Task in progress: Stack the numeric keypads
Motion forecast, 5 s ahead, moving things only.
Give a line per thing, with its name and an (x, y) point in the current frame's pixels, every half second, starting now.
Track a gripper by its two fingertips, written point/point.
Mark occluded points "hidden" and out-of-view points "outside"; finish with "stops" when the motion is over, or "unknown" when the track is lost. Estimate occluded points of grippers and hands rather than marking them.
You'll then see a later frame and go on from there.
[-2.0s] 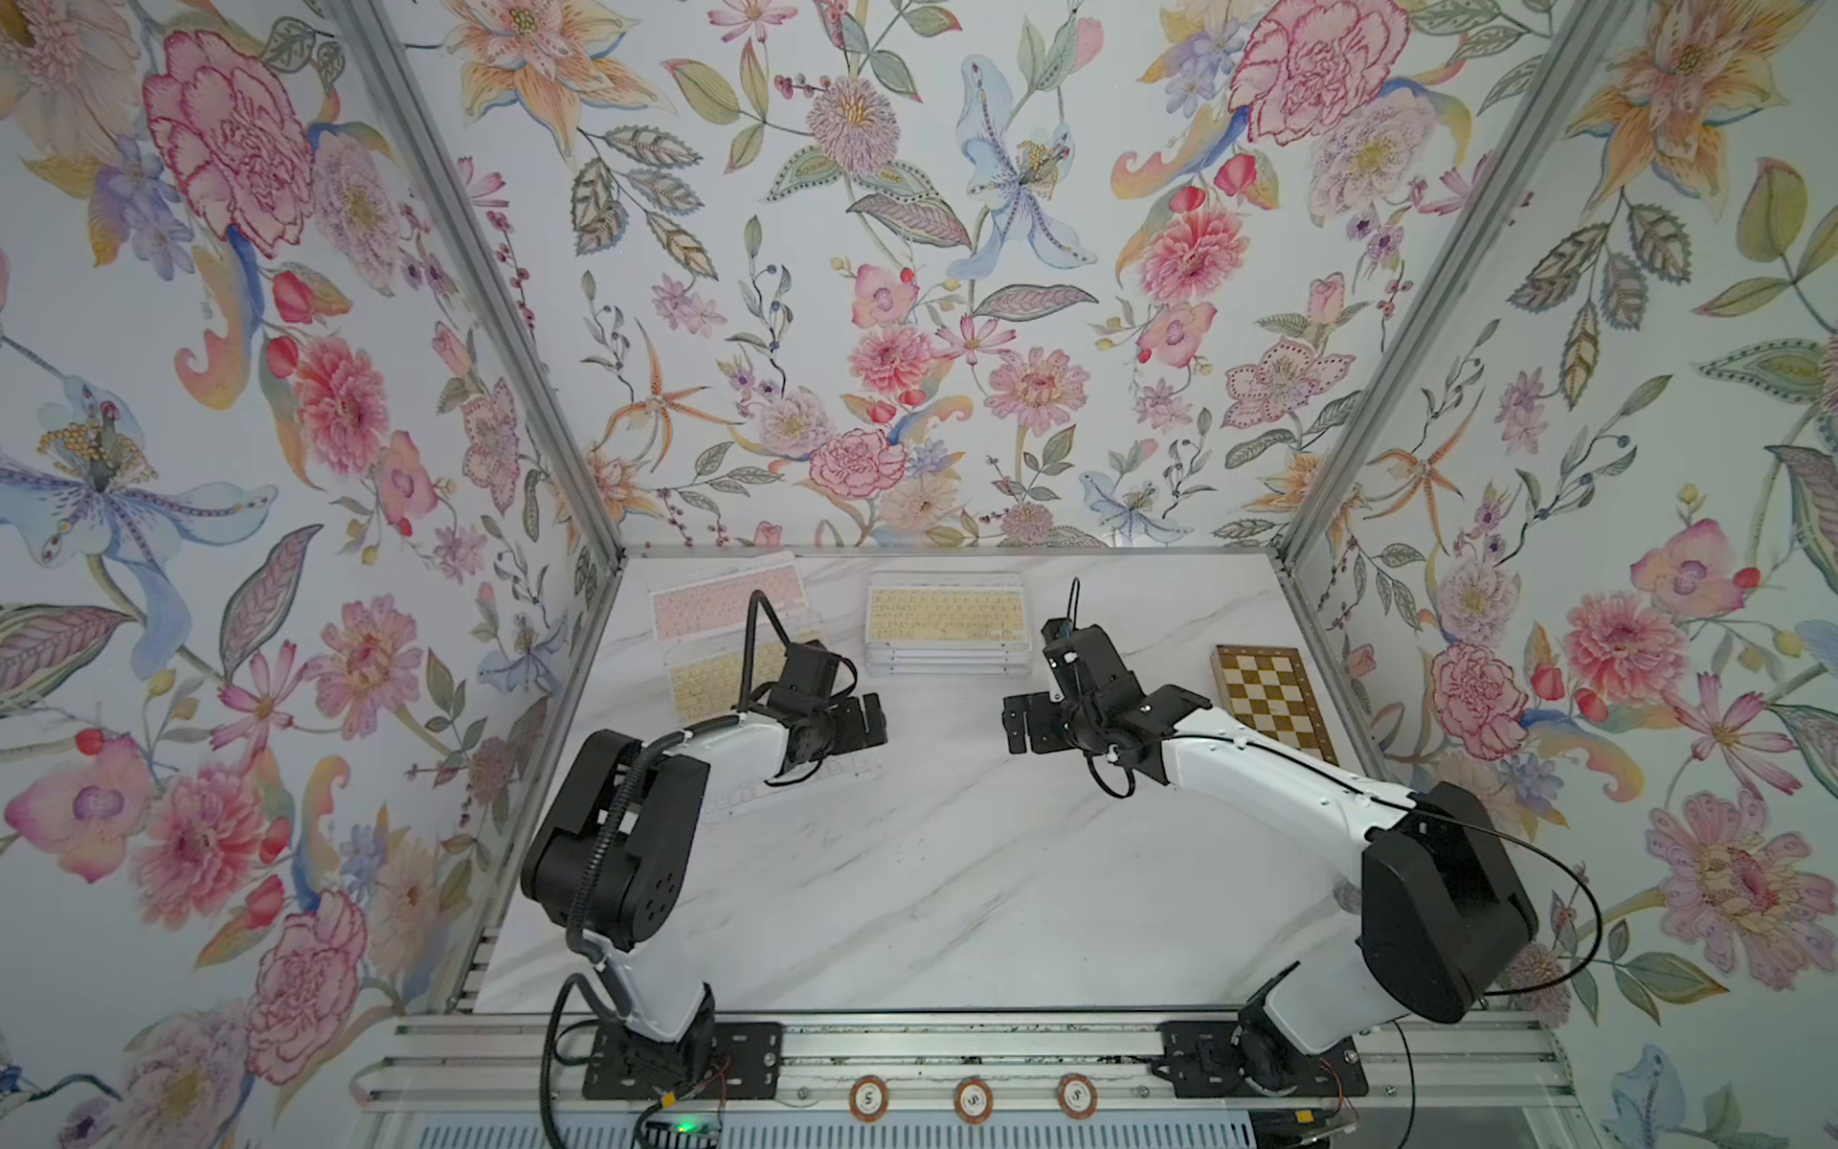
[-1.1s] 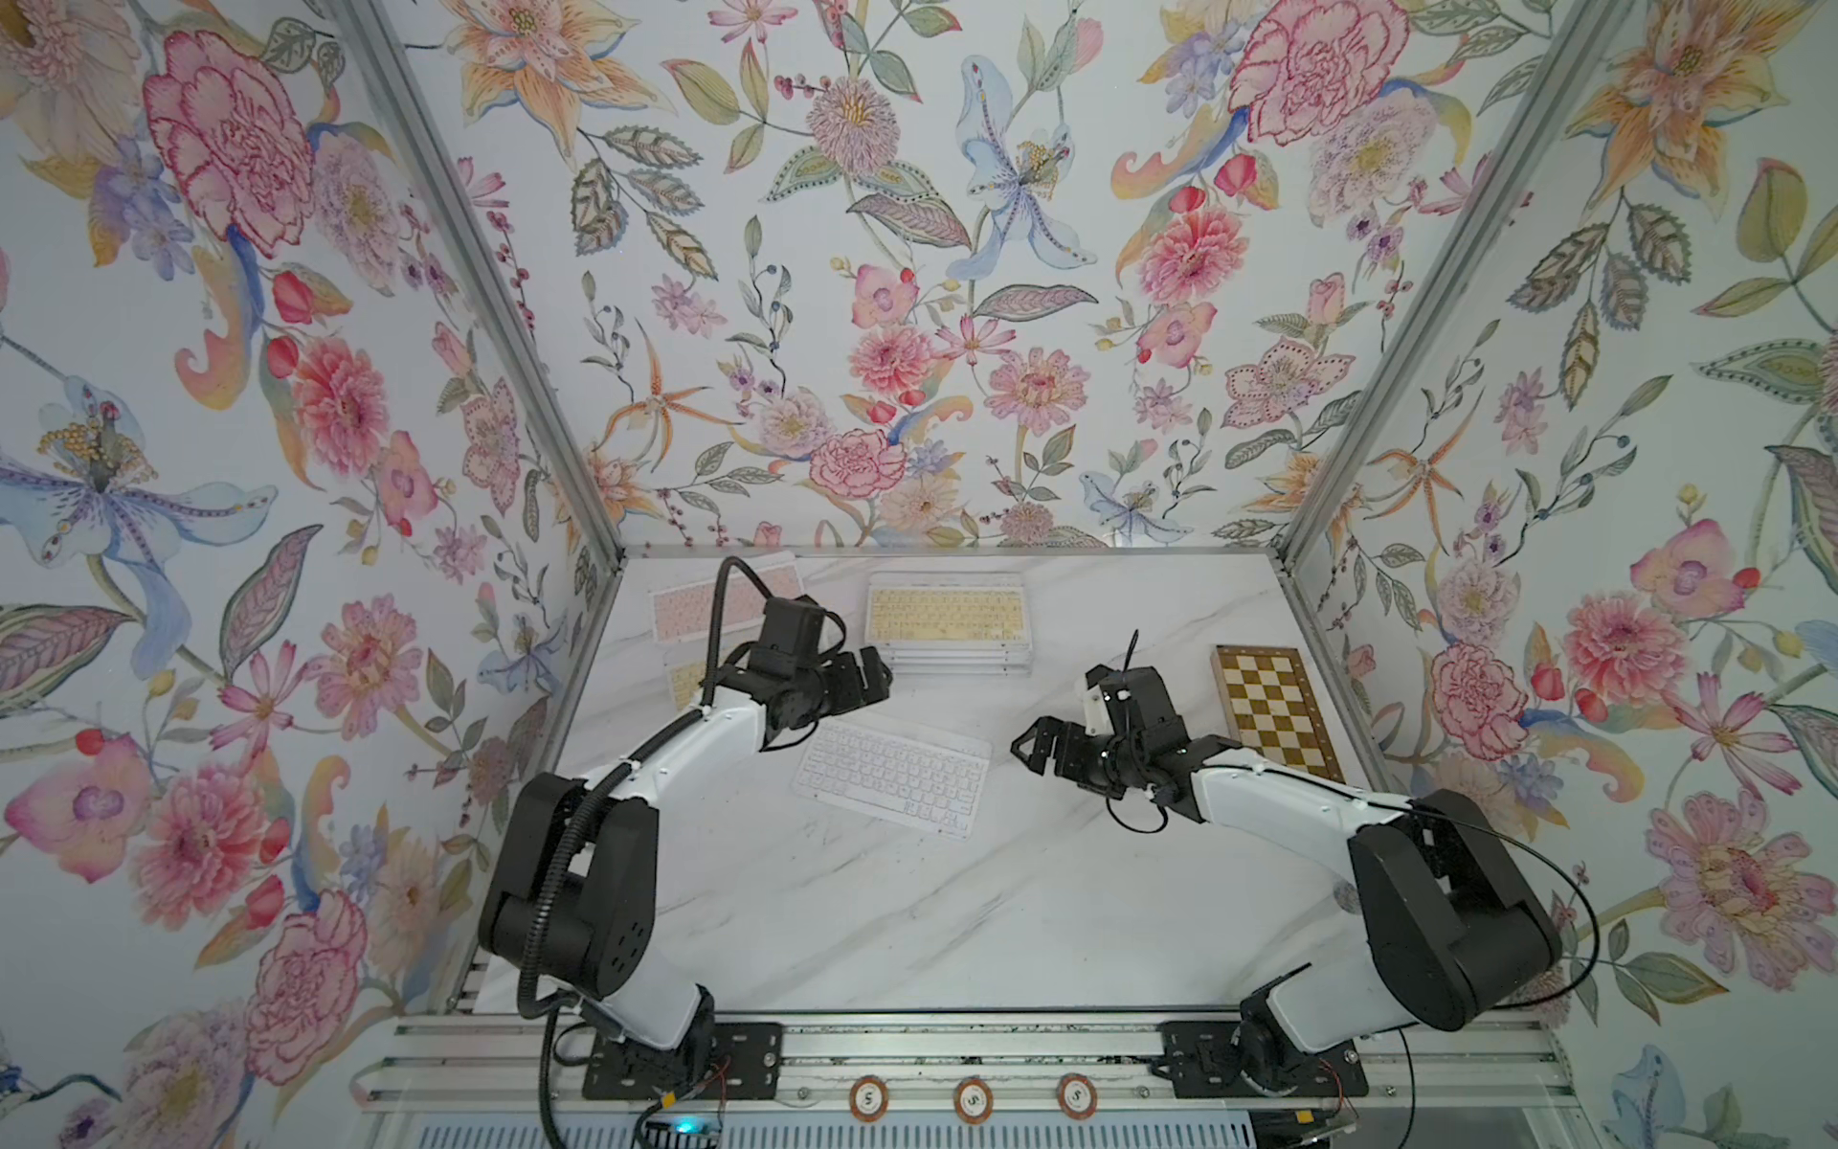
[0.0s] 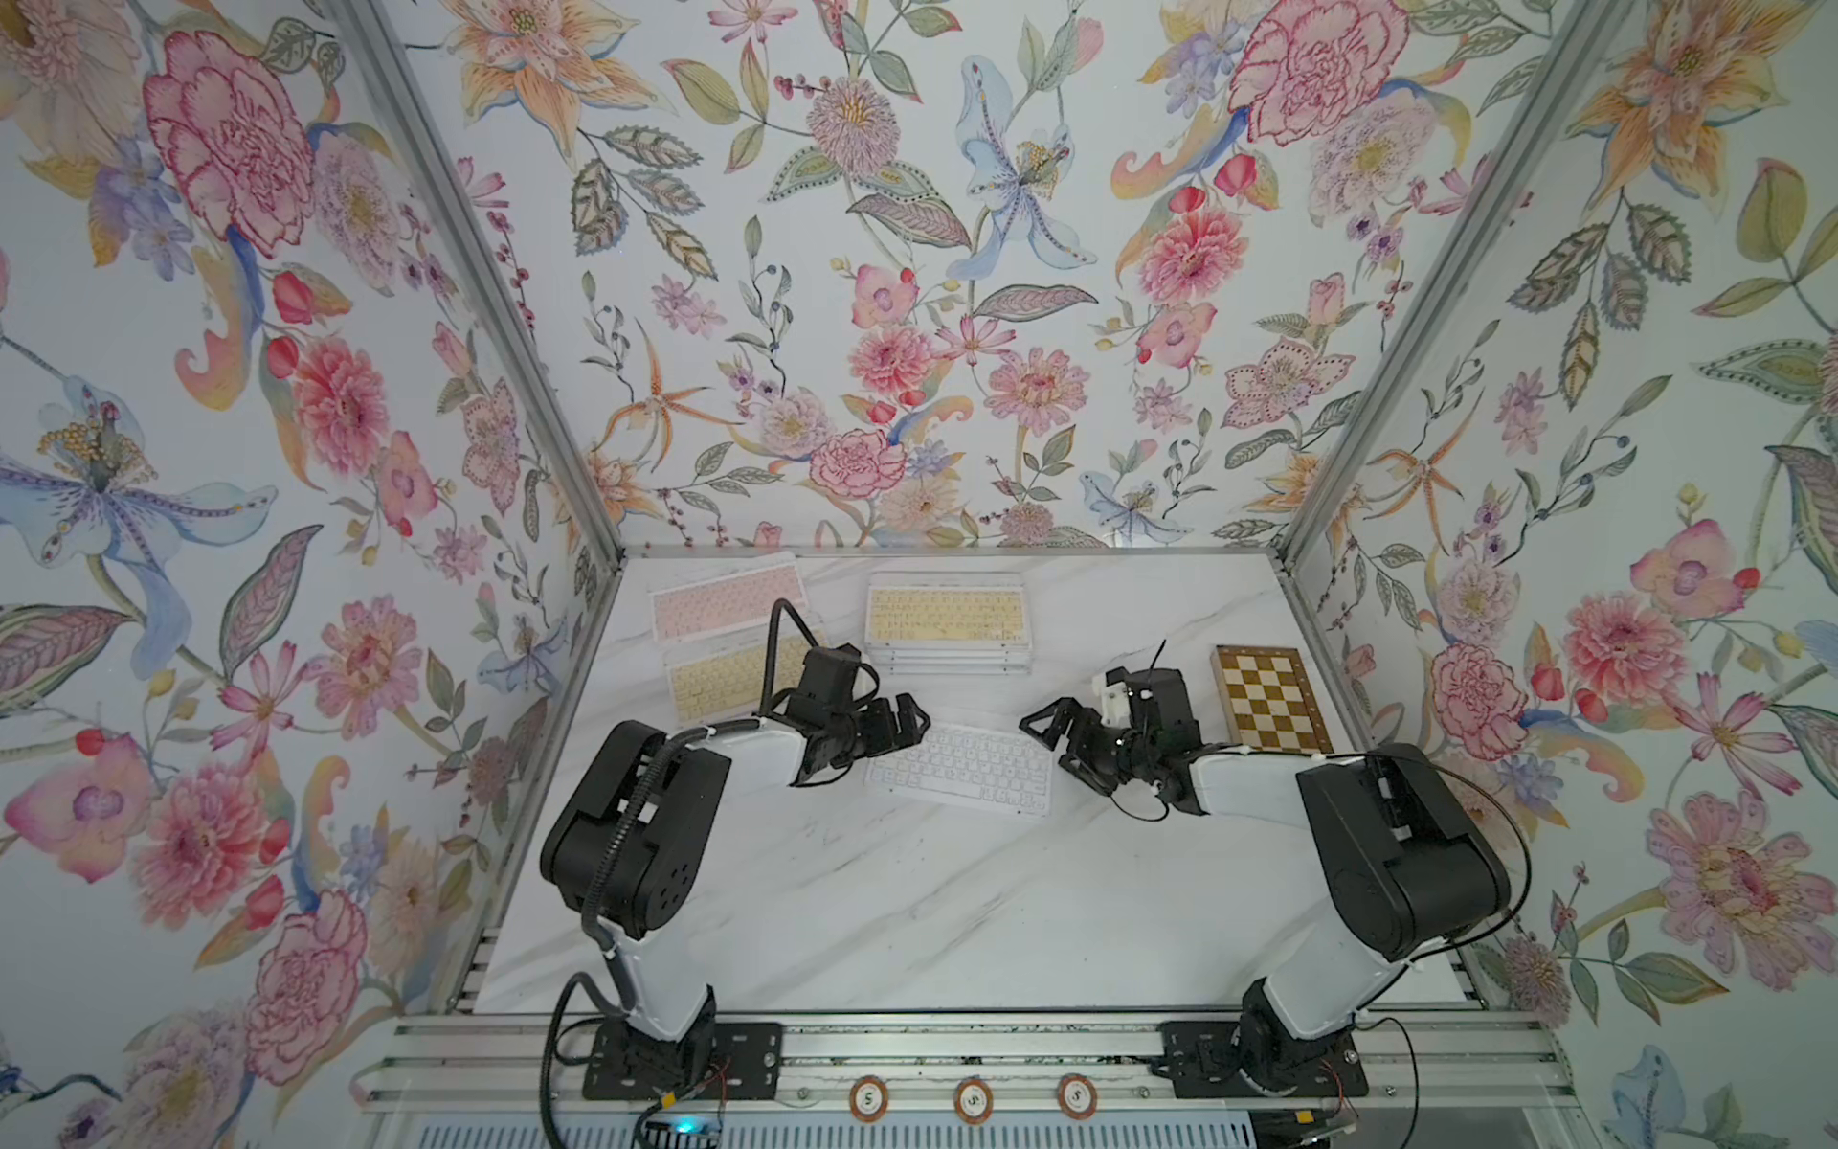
white keyboard: (962, 761) (971, 761) (971, 761) (972, 759) (977, 752) (979, 748) (968, 742) (955, 741) (936, 738) (936, 750) (925, 753)
robot's left gripper: (875, 742)/(928, 724) (881, 739)/(934, 719) (883, 740)/(936, 720) (884, 739)/(937, 718) (889, 737)/(932, 706) (890, 735)/(921, 695) (883, 733)/(911, 692) (909, 748)/(936, 708) stops
robot's right gripper: (1024, 724)/(1061, 759) (1054, 698)/(1082, 737) (1043, 695)/(1064, 733) (1042, 691)/(1060, 728) (1042, 663)/(1062, 697) (1050, 637)/(1059, 681) (1055, 642)/(1053, 691) (998, 652)/(990, 697) (982, 648)/(984, 707) (967, 690)/(990, 739) (971, 715)/(987, 734)

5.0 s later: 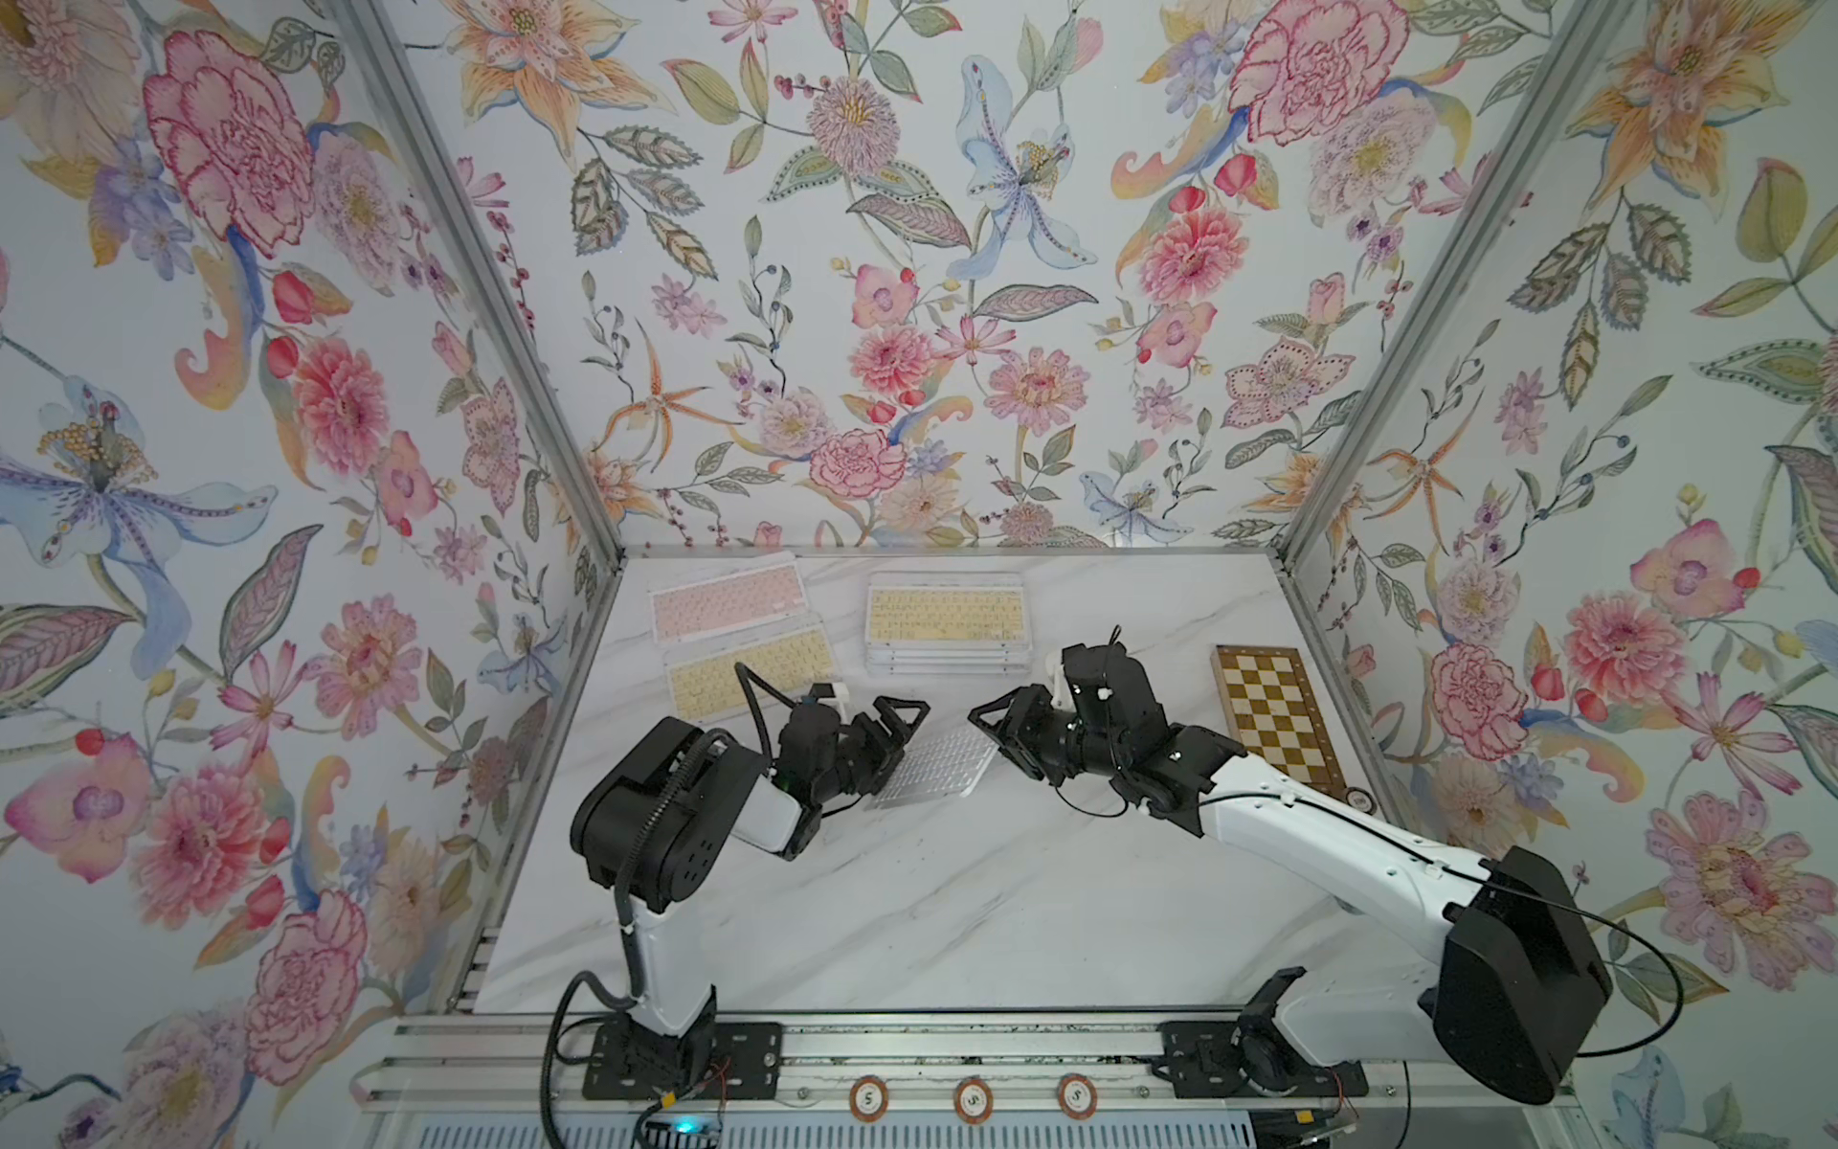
white keyboard: (925, 753) (926, 728) (951, 675) (968, 595) (951, 595) stops
robot's left gripper: (900, 749)/(925, 707) (881, 744)/(905, 700) (854, 644)/(885, 604) (862, 589)/(900, 554) (866, 596)/(904, 563) (862, 604)/(900, 571) stops
robot's right gripper: (971, 715)/(987, 734) (974, 723)/(981, 729) (1012, 649)/(1014, 651) (1031, 572)/(1032, 574) (1014, 568)/(1014, 570) (1014, 574)/(1015, 577) (1011, 575)/(1012, 581) stops

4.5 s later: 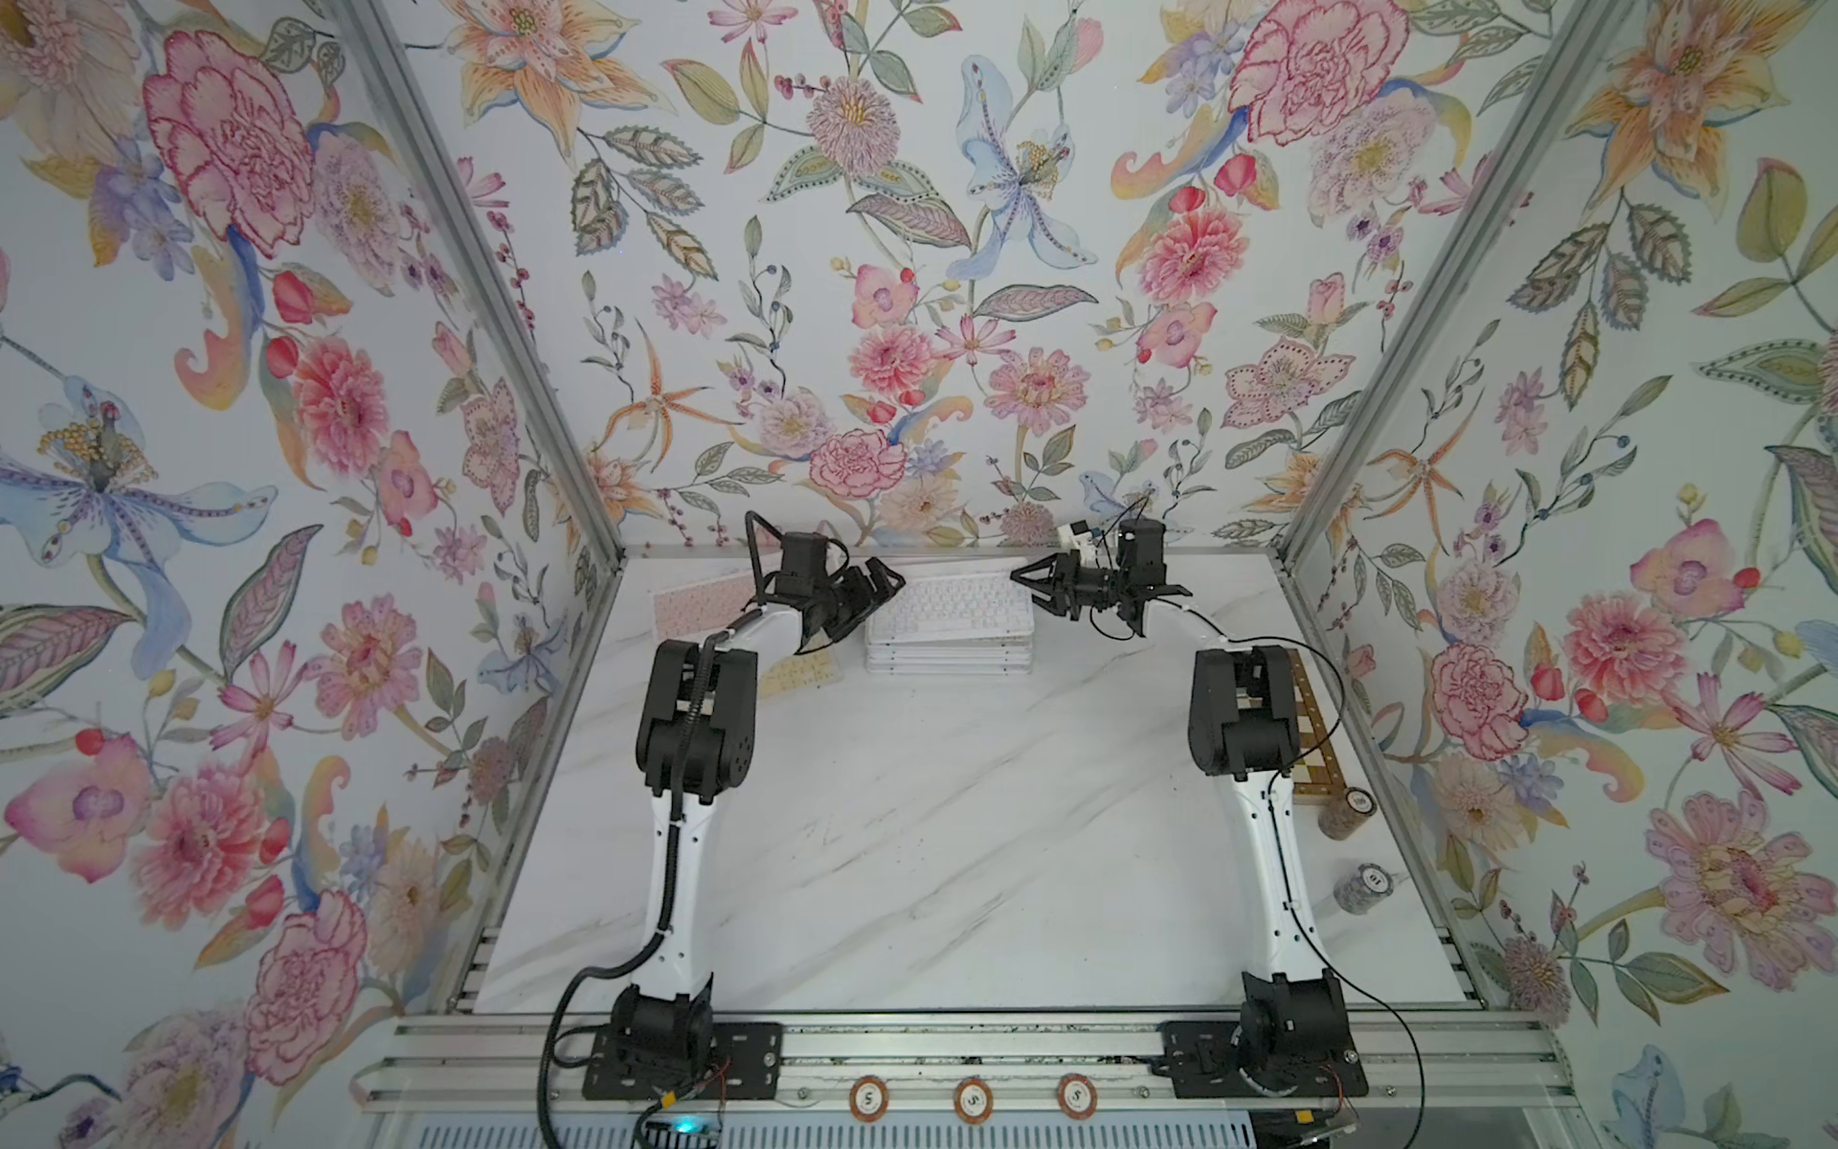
yellow keyboard: (750, 672) (750, 672) (750, 672) (750, 672) (750, 672) (750, 672) (750, 672) (750, 672) (752, 677) (769, 699) (812, 751)
robot's left gripper: (862, 611)/(900, 579) (862, 611)/(900, 579) (862, 611)/(900, 579) (862, 611)/(900, 579) (862, 615)/(900, 582) (854, 618)/(895, 586) (747, 590)/(807, 571) (743, 640)/(803, 626) (750, 659)/(807, 643) (763, 686)/(819, 665) (808, 752)/(866, 732)
robot's right gripper: (1012, 574)/(1015, 586) (1012, 579)/(1018, 593) (1006, 580)/(1013, 593) (1006, 579)/(1013, 593) (1009, 578)/(1020, 592) (1030, 553)/(1054, 582) (995, 580)/(1034, 595) (951, 634)/(995, 640) (983, 635)/(1030, 644) (1045, 635)/(1093, 651) (1062, 692)/(1109, 713)

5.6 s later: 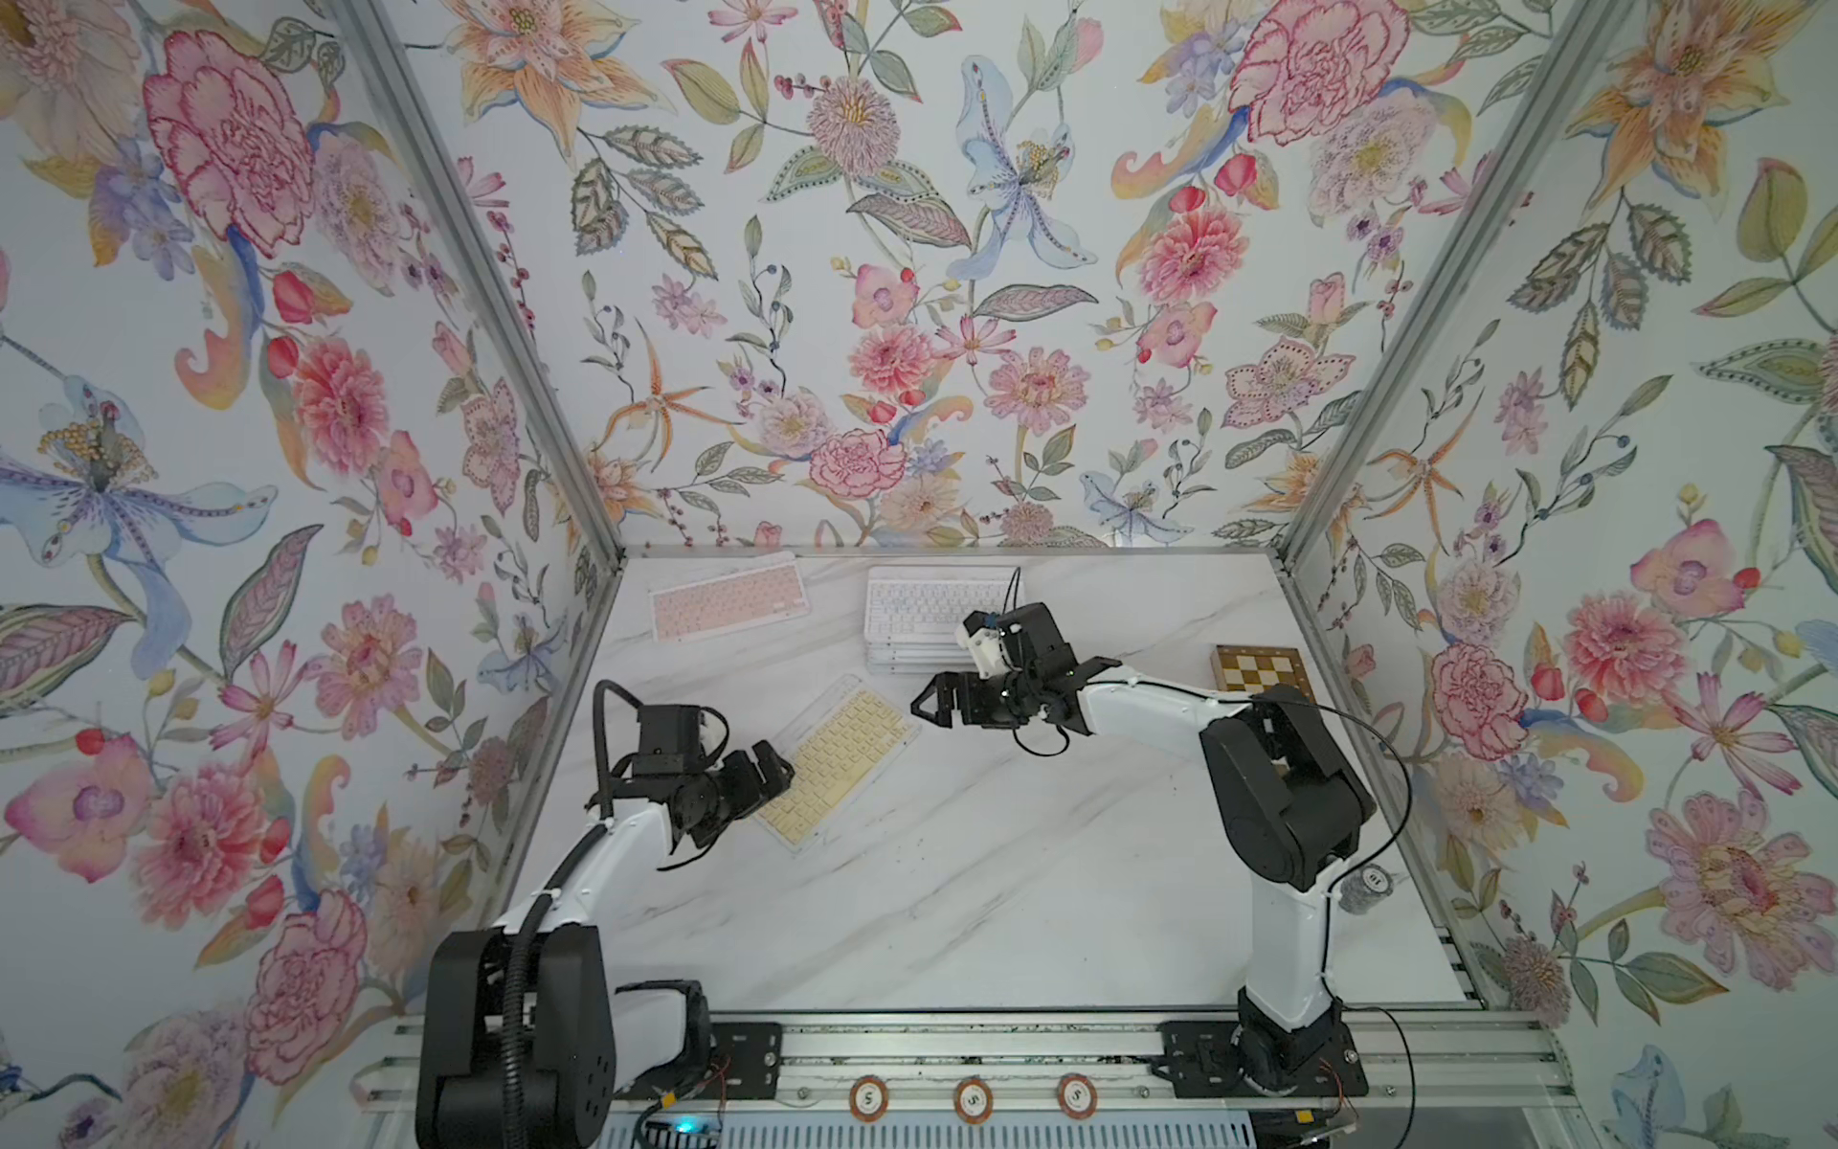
yellow keyboard: (824, 761) (814, 765) (857, 759) (936, 747) (962, 750) (968, 750) (970, 748) (971, 747) (971, 747) (972, 740) (976, 723)
robot's left gripper: (737, 811)/(792, 772) (742, 817)/(787, 773) (739, 800)/(789, 761) (846, 751)/(898, 725) (879, 730)/(929, 705) (886, 722)/(936, 698) (888, 721)/(938, 697) (889, 719)/(939, 696) (889, 719)/(939, 696) (888, 714)/(935, 689) (891, 714)/(927, 678)
robot's right gripper: (914, 708)/(962, 710) (857, 716)/(907, 711) (873, 787)/(925, 785) (988, 749)/(1032, 772) (1038, 717)/(1071, 751) (1040, 693)/(1066, 728) (1038, 684)/(1062, 718) (1042, 677)/(1063, 712) (1038, 675)/(1060, 709) (1038, 660)/(1058, 699) (1041, 620)/(1053, 658)

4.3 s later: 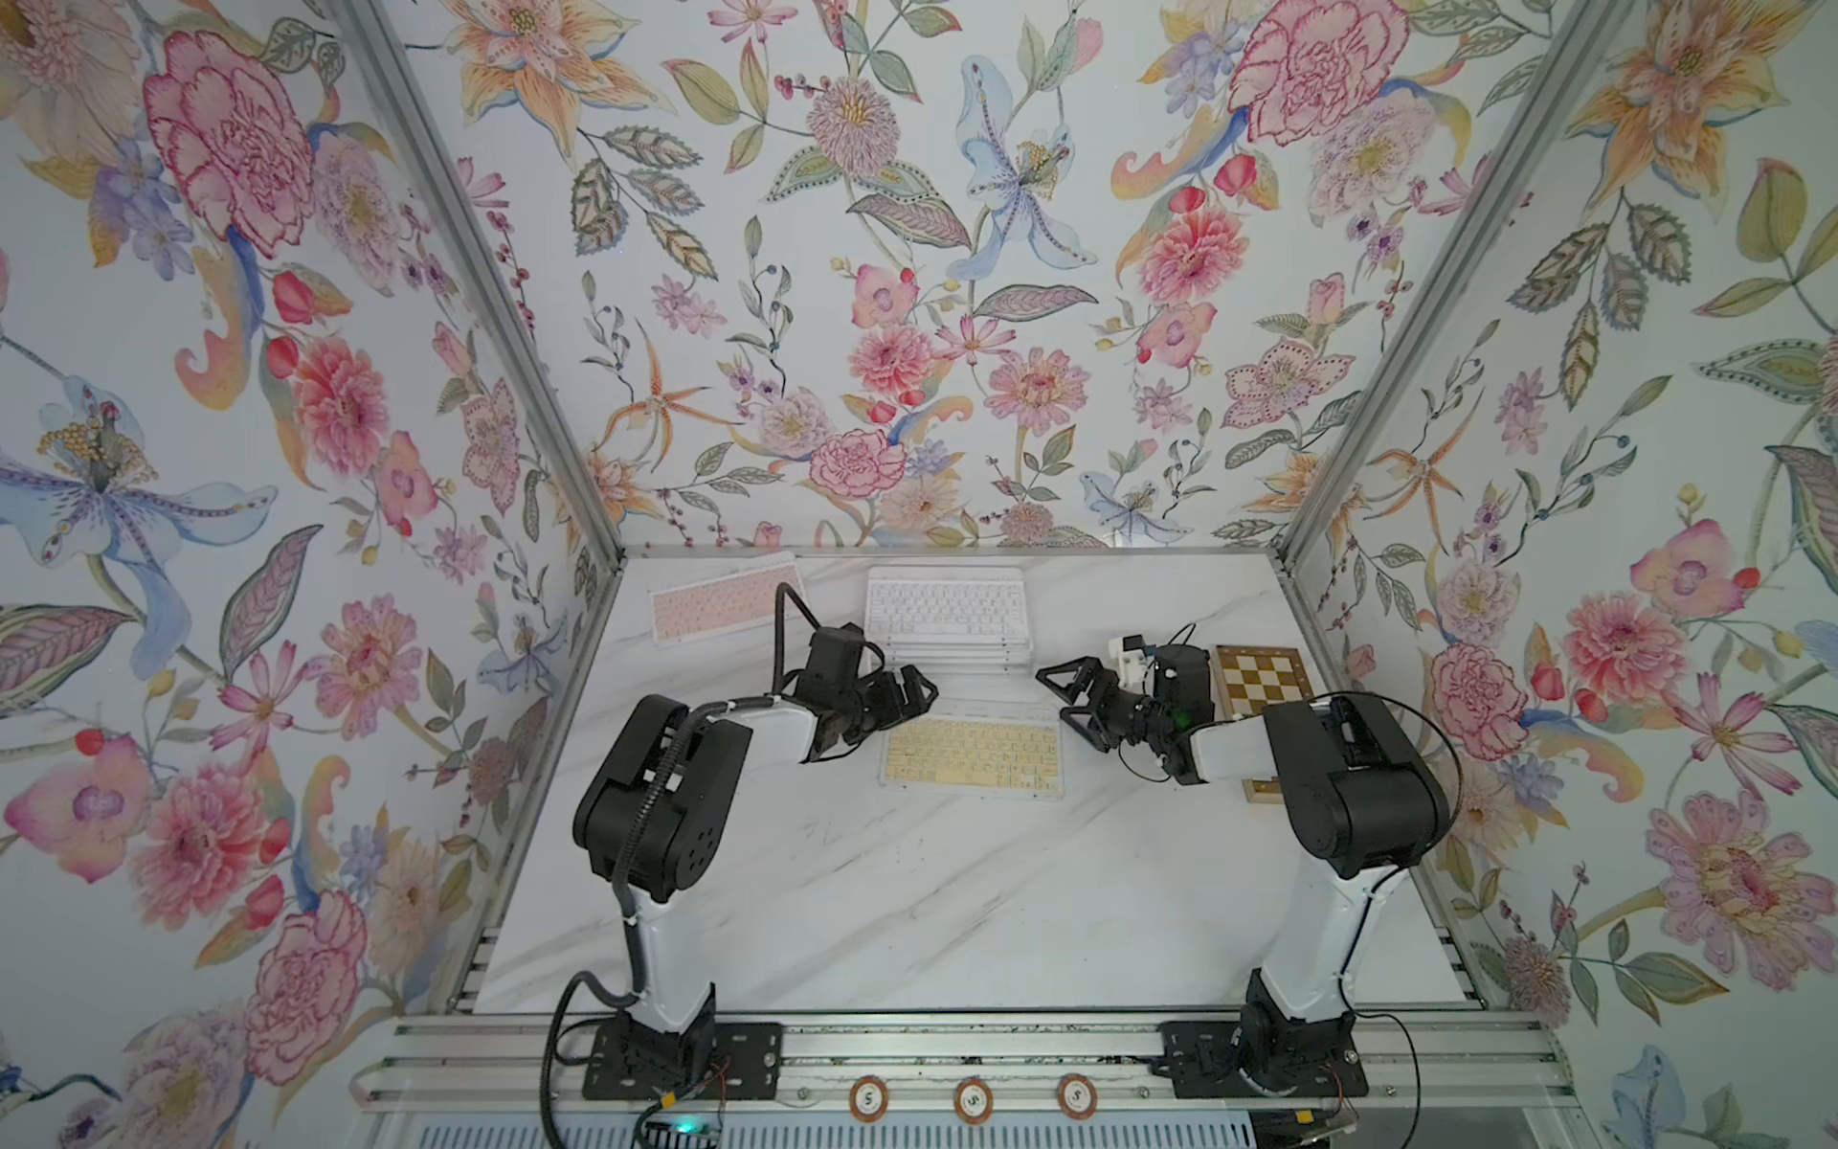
yellow keyboard: (971, 747) (974, 730) (978, 713) (976, 708) (970, 711) (964, 714) (968, 713) (978, 691) (982, 607) (958, 597) (948, 595)
robot's left gripper: (889, 718)/(938, 695) (889, 713)/(933, 684) (891, 718)/(918, 675) (913, 737)/(937, 692) (913, 737)/(938, 693) (914, 737)/(938, 693) (914, 737)/(938, 692) (905, 701)/(934, 659) (869, 586)/(902, 547) (857, 599)/(892, 561) (859, 608)/(894, 571)
robot's right gripper: (1037, 675)/(1058, 711) (1039, 635)/(1055, 672) (1050, 598)/(1046, 637) (1019, 642)/(1005, 690) (1019, 637)/(1019, 690) (1021, 666)/(1035, 691) (1023, 679)/(1033, 689) (1042, 680)/(1044, 681) (1048, 588)/(1050, 590) (1022, 583)/(1022, 585) (1014, 578)/(1015, 580)

